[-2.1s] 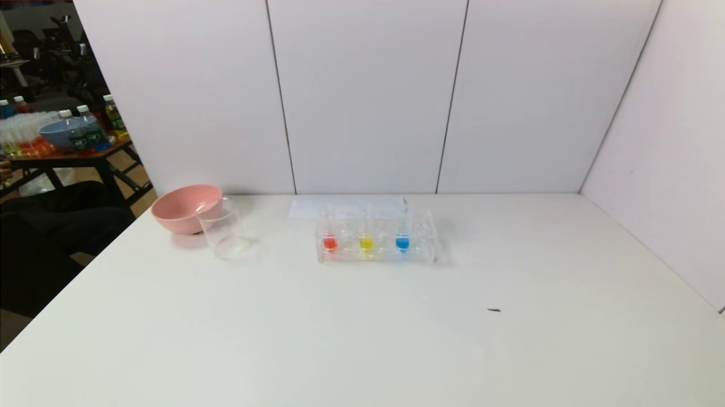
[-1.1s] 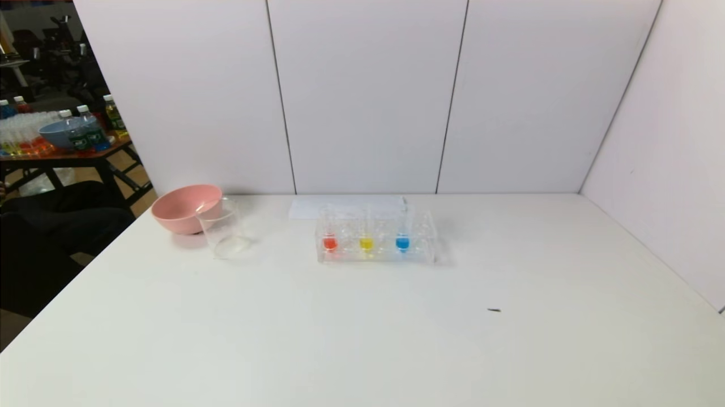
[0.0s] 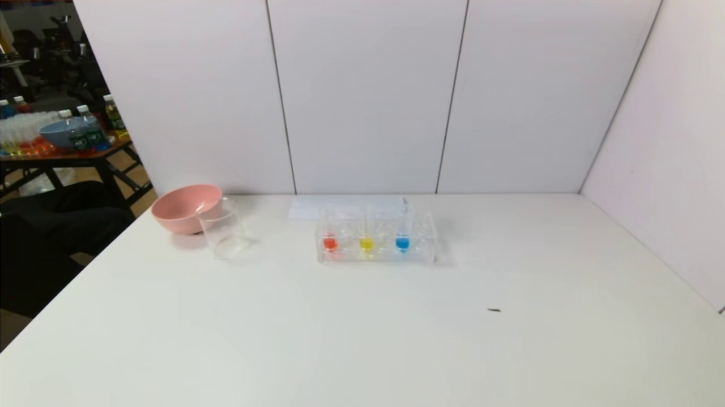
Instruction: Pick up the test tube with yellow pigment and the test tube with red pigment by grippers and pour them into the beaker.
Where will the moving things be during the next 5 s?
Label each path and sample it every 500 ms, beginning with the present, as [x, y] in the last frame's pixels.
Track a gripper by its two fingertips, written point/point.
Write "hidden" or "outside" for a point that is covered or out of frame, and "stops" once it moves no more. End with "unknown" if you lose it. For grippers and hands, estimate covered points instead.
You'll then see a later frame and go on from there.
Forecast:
robot's left gripper: outside outside outside outside outside outside outside outside outside outside/[45, 129] [56, 122]/[127, 134]

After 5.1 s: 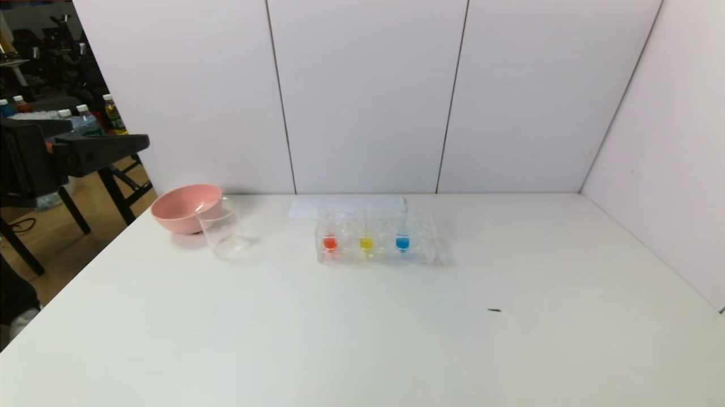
robot's left gripper: [66, 127]/[136, 137] [117, 140]/[179, 148] [151, 146]/[208, 152] [179, 153]/[231, 161] [206, 164]/[255, 172] [226, 175]/[272, 184] [248, 191]/[292, 200] [262, 195]/[307, 206] [272, 206]/[316, 217] [282, 209]/[326, 220] [288, 211]/[332, 222]

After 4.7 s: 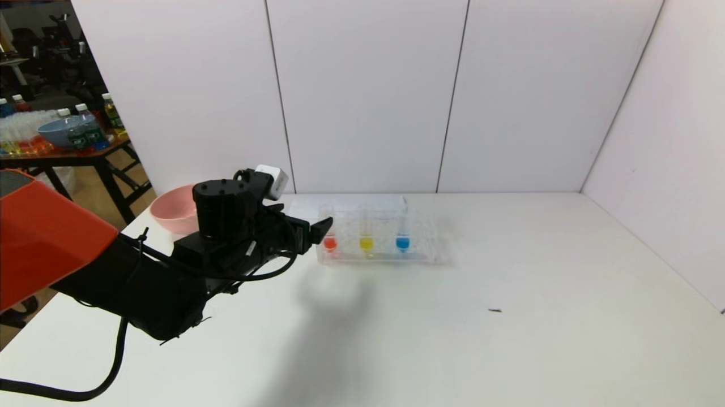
robot's left gripper: [284, 210]/[329, 221] [289, 212]/[333, 223] [294, 213]/[337, 224] [299, 213]/[342, 222] [302, 214]/[344, 222] [305, 214]/[344, 223] [319, 218]/[330, 221] [320, 219]/[330, 221] [321, 217]/[330, 219] [322, 209]/[331, 212] [321, 203]/[331, 205]

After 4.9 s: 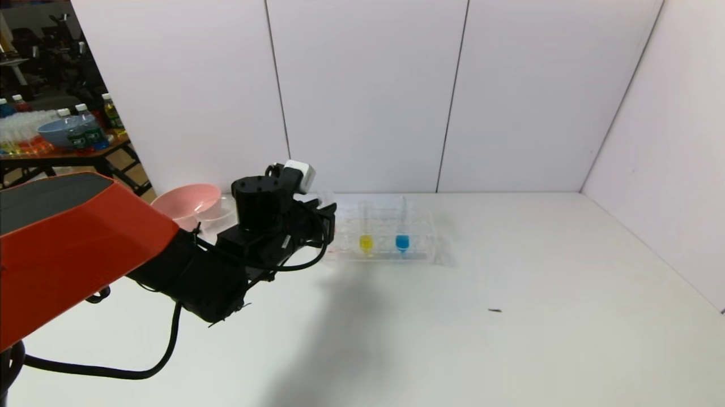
test tube with red liquid: [326, 217] [322, 207] [319, 198] [314, 188] [304, 175] [288, 166] [263, 160] [241, 158] [220, 158] [198, 160] [180, 162]
robot's left gripper: [321, 204]/[331, 206] [319, 195]/[329, 197] [316, 186]/[326, 188] [307, 175]/[318, 178] [296, 162]/[307, 165] [279, 153]/[291, 156] [254, 147]/[266, 149] [231, 147]/[243, 148] [208, 146]/[221, 147] [185, 150]/[198, 151] [165, 152]/[178, 152]

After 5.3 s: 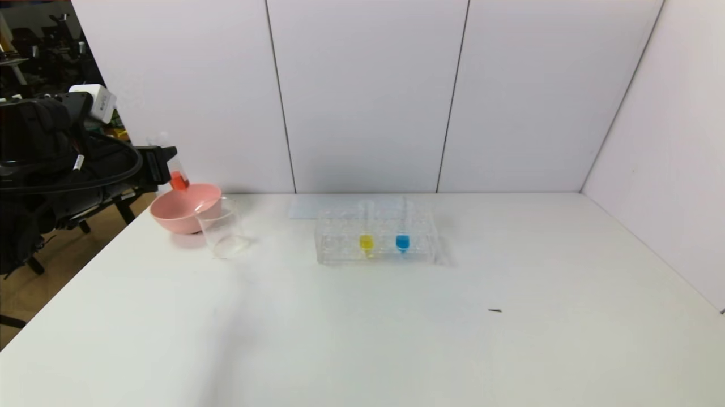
test tube with red liquid: [170, 163] [156, 167] [148, 170] [148, 172] [152, 174] [157, 174] [165, 176] [170, 178] [172, 181] [174, 185] [175, 187]
robot's left gripper: [157, 152]/[170, 152] [144, 156]/[157, 156] [137, 160]/[150, 160] [136, 162]/[148, 161] [142, 163]/[154, 162] [148, 163]/[159, 162] [156, 165]/[167, 165] [162, 167]/[172, 167] [162, 169]/[173, 169] [165, 174]/[175, 174] [165, 177]/[176, 177]

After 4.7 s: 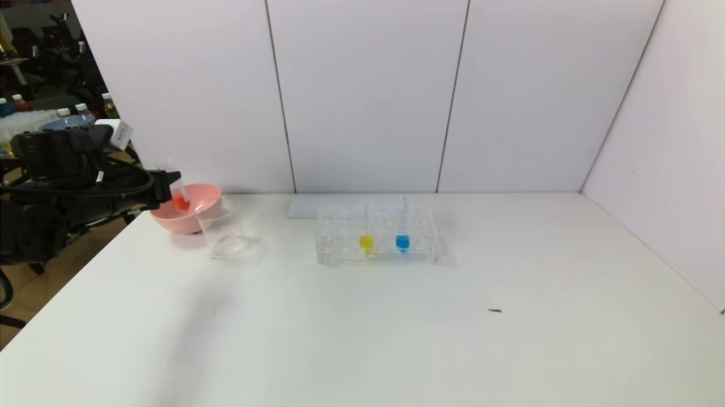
test tube with red liquid: [174, 187] [175, 188] [176, 189] [175, 191] [174, 193] [172, 199] [172, 203] [170, 204] [168, 209] stops
robot's left gripper: [165, 176]/[175, 176] [166, 177]/[176, 177] [166, 177]/[177, 178] [169, 179]/[179, 181] [169, 181]/[179, 184] [170, 186]/[179, 191] [171, 191]/[180, 196] [170, 192]/[179, 198] [170, 194]/[178, 201] stops

